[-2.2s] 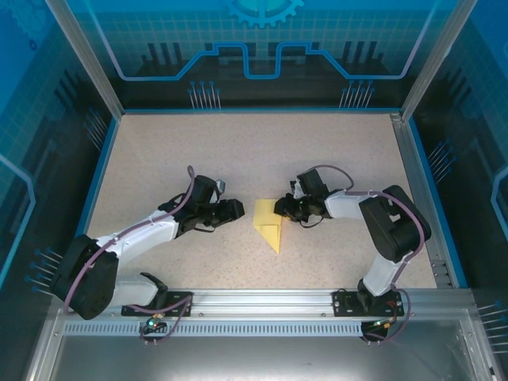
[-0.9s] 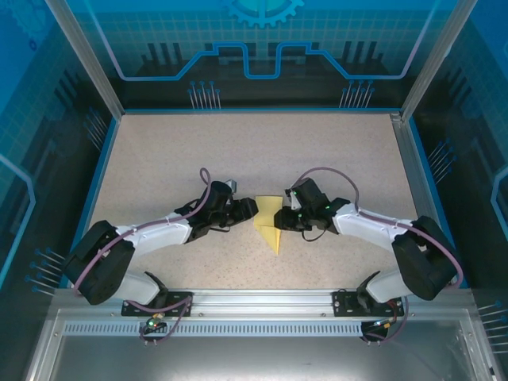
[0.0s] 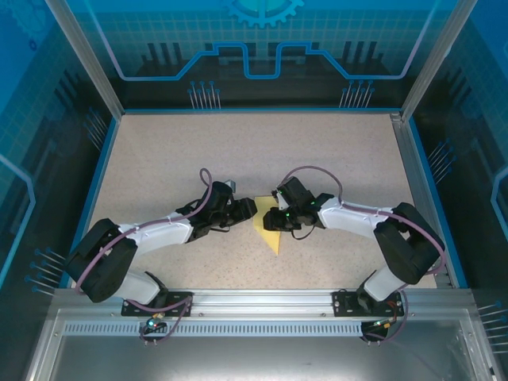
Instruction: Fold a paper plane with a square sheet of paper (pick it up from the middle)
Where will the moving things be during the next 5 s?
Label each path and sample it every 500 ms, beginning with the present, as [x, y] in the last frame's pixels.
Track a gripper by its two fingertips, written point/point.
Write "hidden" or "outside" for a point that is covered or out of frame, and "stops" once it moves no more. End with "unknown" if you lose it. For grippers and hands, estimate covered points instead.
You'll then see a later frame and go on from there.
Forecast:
yellow folded paper: [268, 220] [270, 222] [269, 222] [270, 222] [272, 222] [273, 222] [274, 222] [277, 221] [279, 221] stops
robot's left gripper: [243, 213]/[255, 208] [243, 214]/[255, 209] [244, 214]/[255, 209] [242, 210]/[254, 205] [243, 214]/[256, 209] [252, 228]/[264, 224] [263, 227]/[271, 223] [270, 221]/[273, 220] [272, 219]/[273, 219] stops
robot's right gripper: [265, 225]/[271, 226] [269, 224]/[276, 225] [265, 223]/[274, 222] [265, 231]/[270, 230] [277, 236]/[281, 236] [279, 234]/[282, 235] [279, 234]/[282, 235] [278, 234]/[282, 235] [280, 231]/[287, 231] [278, 240]/[290, 233] [273, 239]/[282, 230]

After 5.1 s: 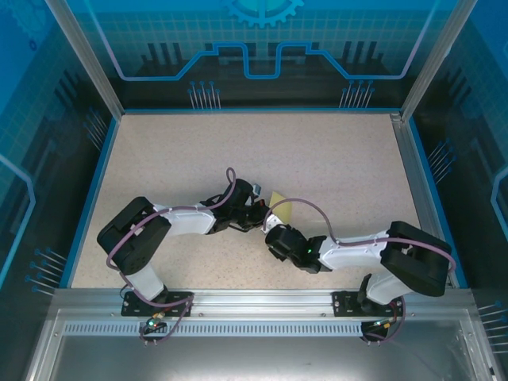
yellow folded paper: [280, 218] [271, 217] [262, 216] [261, 219] [261, 221] stops
robot's left gripper: [273, 218]/[273, 218] [270, 219]/[272, 218] [242, 219]/[257, 213] [238, 215]/[256, 207] [243, 224]/[258, 215] [253, 223]/[258, 220] [254, 221]/[255, 221] [253, 223]/[254, 222] [253, 220]/[253, 220] stops
robot's right gripper: [273, 239]/[282, 231] [278, 233]/[279, 231] [267, 229]/[268, 228] [272, 235]/[273, 235] [270, 238]/[272, 236] stops

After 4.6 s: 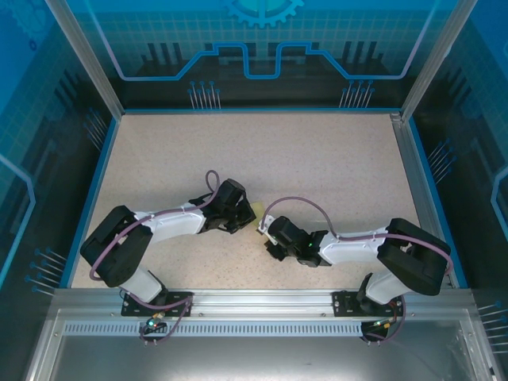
robot's left gripper: [253, 218]/[253, 218] [253, 218]/[253, 218] [243, 218]/[256, 209] [238, 214]/[249, 208] [250, 218]/[259, 213] [258, 215]/[267, 209] [260, 217]/[269, 212] [259, 215]/[269, 210] [258, 216]/[268, 211] [259, 205]/[272, 200] [261, 211]/[273, 206]

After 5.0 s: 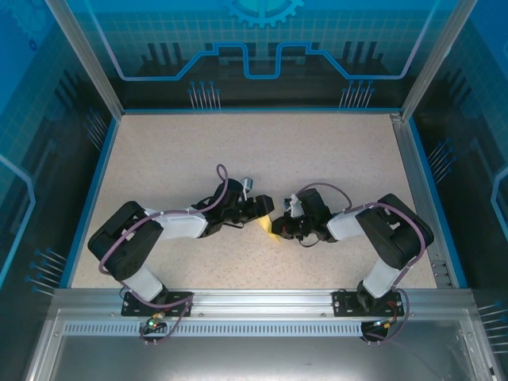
robot's right gripper: [269, 230]/[269, 231] [269, 231]/[270, 231] [271, 231]/[274, 232] [272, 232]/[273, 232] [273, 237]/[274, 237] [274, 239]/[275, 240] [275, 241]/[276, 242] [276, 243]/[277, 243] [277, 244]/[277, 244] [279, 245]/[282, 245] [275, 235]/[275, 235]

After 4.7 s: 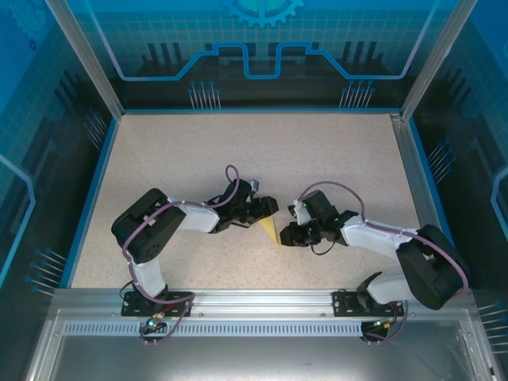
robot's left gripper: [266, 213]/[277, 208] [266, 213]/[277, 208] [266, 214]/[277, 208] [266, 214]/[277, 208] [266, 214]/[277, 209] [266, 214]/[277, 209] [266, 214]/[277, 209] [266, 214]/[278, 210] [261, 209]/[273, 205] [254, 201]/[267, 197] [244, 191]/[256, 187]
robot's right gripper: [280, 241]/[283, 241] [271, 234]/[271, 234] [272, 240]/[273, 240] [276, 245]/[276, 245] [280, 249]/[281, 249] [277, 238]/[278, 238] [270, 233]/[271, 234] stops

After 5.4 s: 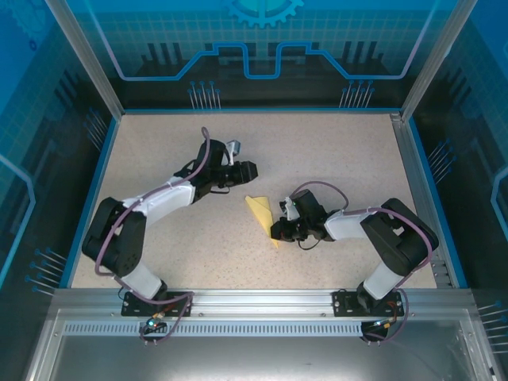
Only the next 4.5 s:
robot's left gripper: [249, 175]/[257, 172] [261, 214]/[266, 212] [260, 214]/[265, 212] [260, 214]/[266, 212] [260, 214]/[265, 212] [260, 214]/[266, 212] [261, 212]/[267, 211] [255, 201]/[261, 200] stops
robot's right gripper: [271, 236]/[271, 236] [271, 236]/[272, 236] [268, 233]/[269, 233] [263, 229]/[264, 229] [272, 240]/[274, 240] [278, 241]/[280, 241] [268, 236]/[269, 236] [268, 237]/[269, 238] [255, 220]/[257, 221] [257, 225]/[259, 225]

